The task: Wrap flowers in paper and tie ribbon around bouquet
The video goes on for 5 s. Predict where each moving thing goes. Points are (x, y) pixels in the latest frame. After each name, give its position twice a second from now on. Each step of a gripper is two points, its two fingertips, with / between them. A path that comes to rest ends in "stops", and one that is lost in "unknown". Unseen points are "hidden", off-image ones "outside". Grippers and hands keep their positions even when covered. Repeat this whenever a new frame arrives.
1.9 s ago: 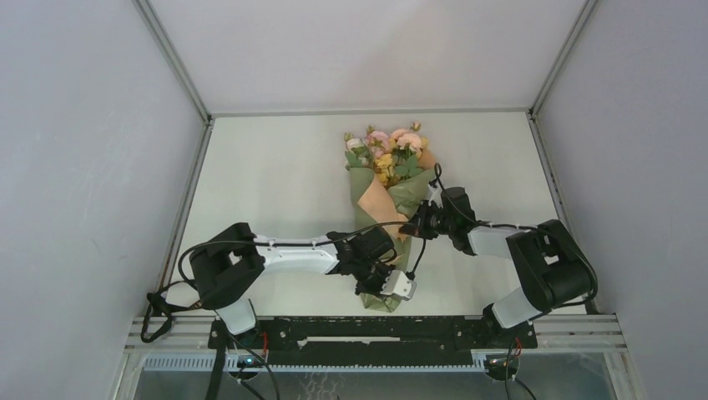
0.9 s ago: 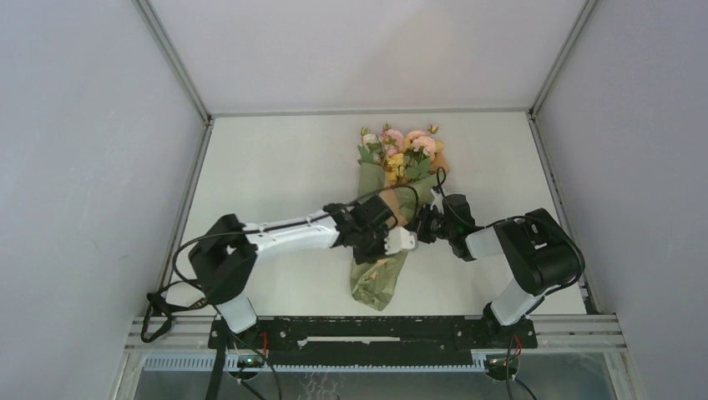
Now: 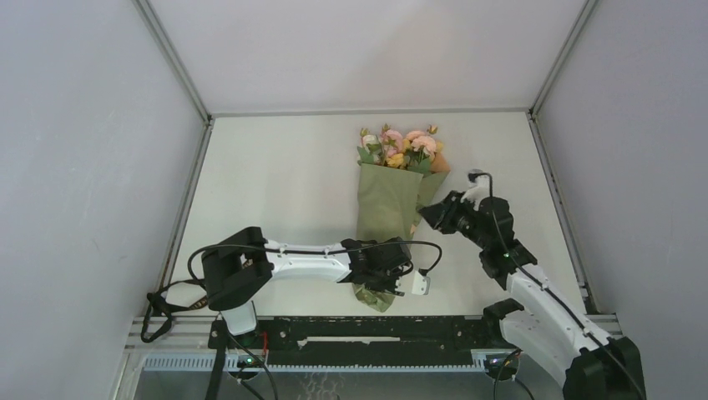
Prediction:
flower bouquet in green paper: (393, 203) (393, 203) (393, 203) (391, 204) (388, 206) (388, 207) (387, 208) (394, 206) (401, 204) (406, 197) (405, 180)
black ribbon: (173, 307) (173, 307) (173, 307) (190, 299) (210, 290) (214, 288) (218, 285) (251, 275) (291, 265) (315, 257) (314, 255)
robot's left gripper: (386, 271)/(383, 285) (386, 270)/(383, 285) (386, 270)/(383, 285) (382, 266)/(379, 283) (283, 208)/(295, 224) (215, 276)/(235, 282) (226, 296)/(227, 296) (221, 220)/(221, 220) (345, 198)/(345, 198) (359, 292)/(359, 292) (397, 307)/(397, 307)
robot's right gripper: (420, 210)/(424, 210) (403, 227)/(406, 228) (400, 227)/(416, 234) (401, 229)/(401, 229) (401, 230)/(401, 230) (398, 232)/(398, 232) (401, 234)/(401, 234) (403, 233)/(403, 233) (416, 228)/(416, 228) (422, 209)/(422, 209) (419, 192)/(419, 192)

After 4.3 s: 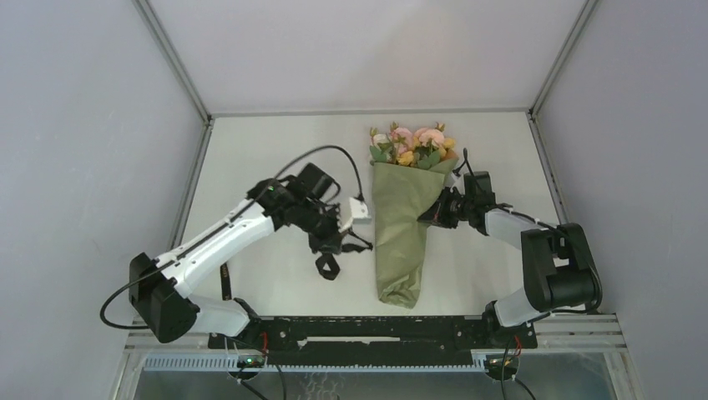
flower bouquet in green paper: (406, 203) (405, 187) (402, 180) (388, 188) (369, 197) (359, 207) (354, 214) (349, 220) stops
black ribbon: (315, 259) (315, 256) (328, 258) (338, 262) (334, 261) (335, 258) (347, 259) (372, 263) stops
robot's left gripper: (341, 253)/(341, 253) (382, 316)/(382, 316) (429, 281)/(428, 282) (402, 245)/(394, 280) (226, 250)/(252, 260) (233, 266)/(236, 267) (269, 220)/(269, 220) (348, 232)/(348, 232) (358, 251)/(358, 251) stops
robot's right gripper: (420, 219)/(420, 219) (422, 198)/(422, 198) (415, 188)/(415, 188) (405, 193)/(405, 193) (382, 204)/(382, 204) (372, 220)/(372, 220) (365, 228)/(365, 228) (359, 237)/(359, 237) (367, 258)/(377, 260) (387, 289)/(401, 285) (396, 293)/(396, 293)

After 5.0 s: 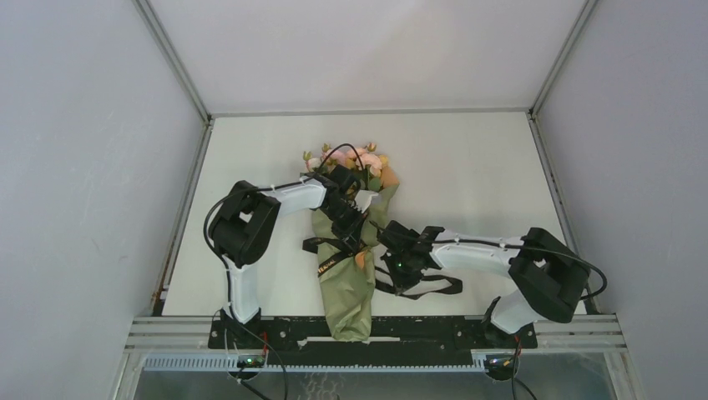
black ribbon: (372, 265) (363, 257) (353, 252) (349, 250) (352, 253) (354, 251) (353, 242) (351, 238) stops
robot's left gripper: (358, 251)/(358, 251) (358, 250)/(358, 250) (355, 247)/(355, 247) (347, 239)/(347, 239) (315, 269)/(315, 269) (360, 260)/(360, 260) (352, 208)/(352, 208) (321, 205)/(337, 207) (306, 188)/(319, 200) (326, 205)/(331, 209) (333, 185)/(333, 185)
robot's right gripper: (397, 291)/(397, 291) (462, 195)/(462, 195) (345, 250)/(345, 250) (348, 254)/(348, 254) (346, 233)/(346, 233) stops

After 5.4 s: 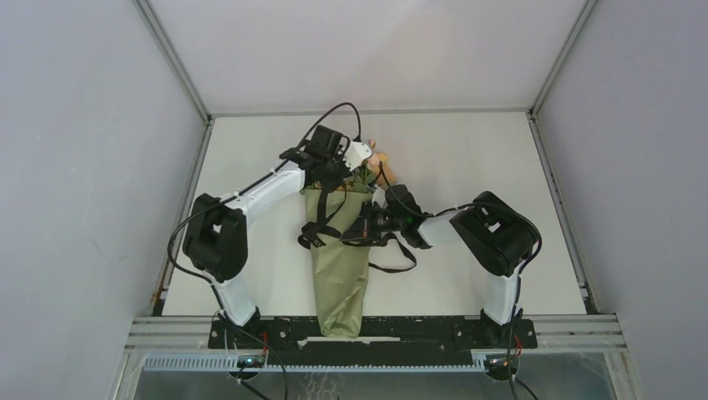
robot's left gripper: (332, 173)/(339, 183) (317, 178)/(323, 190) (320, 210)/(322, 234) (314, 211)/(318, 231) (312, 213)/(319, 224) (319, 207)/(319, 207) (309, 204)/(318, 214) (310, 220)/(310, 220) (317, 235)/(317, 235) (366, 230)/(366, 230) (362, 214)/(363, 215)

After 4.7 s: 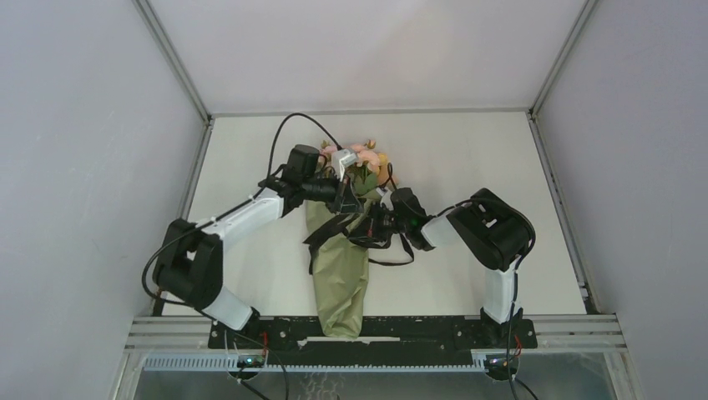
robot's left gripper: (364, 210)/(364, 210) (352, 220)/(360, 226) (328, 210)/(332, 215) (325, 225)/(331, 239) (328, 225)/(332, 240) (331, 237)/(333, 242) (328, 223)/(332, 232) (332, 227)/(337, 242) (335, 236)/(335, 236) stops
robot's right gripper: (348, 235)/(348, 235) (349, 233)/(349, 233) (351, 232)/(351, 232) (350, 232)/(350, 232) (350, 231)/(350, 231) (351, 231)/(351, 231) (351, 231)/(351, 231) (351, 231)/(351, 231) (349, 230)/(349, 230) (360, 224)/(363, 225) (341, 223)/(348, 225)

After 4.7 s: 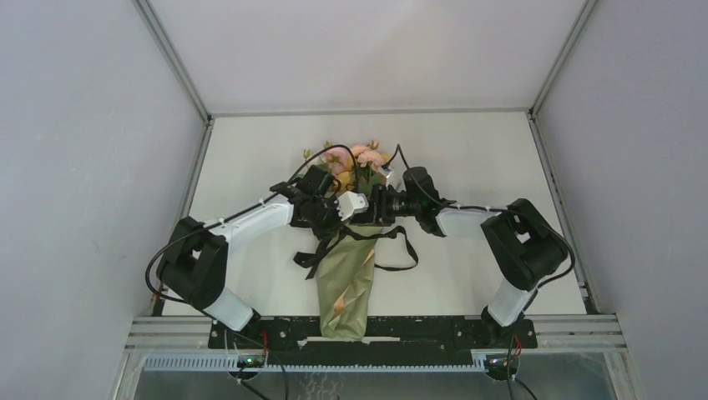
robot's left gripper: (336, 236)/(336, 236) (337, 236)/(337, 236) (333, 237)/(333, 237) (336, 212)/(336, 212) (333, 212)/(333, 212) (326, 206)/(331, 221) (347, 240)/(347, 270) (359, 246)/(359, 259) (355, 246)/(355, 246) (356, 232)/(356, 232) (354, 236)/(354, 236)
robot's right gripper: (350, 222)/(357, 223) (339, 223)/(342, 225) (346, 223)/(346, 223) (353, 243)/(353, 243) (358, 256)/(358, 256) (356, 255)/(356, 255) (356, 256)/(356, 256) (356, 256)/(356, 256) (358, 257)/(358, 257) (365, 256)/(366, 256) (380, 236)/(383, 237)

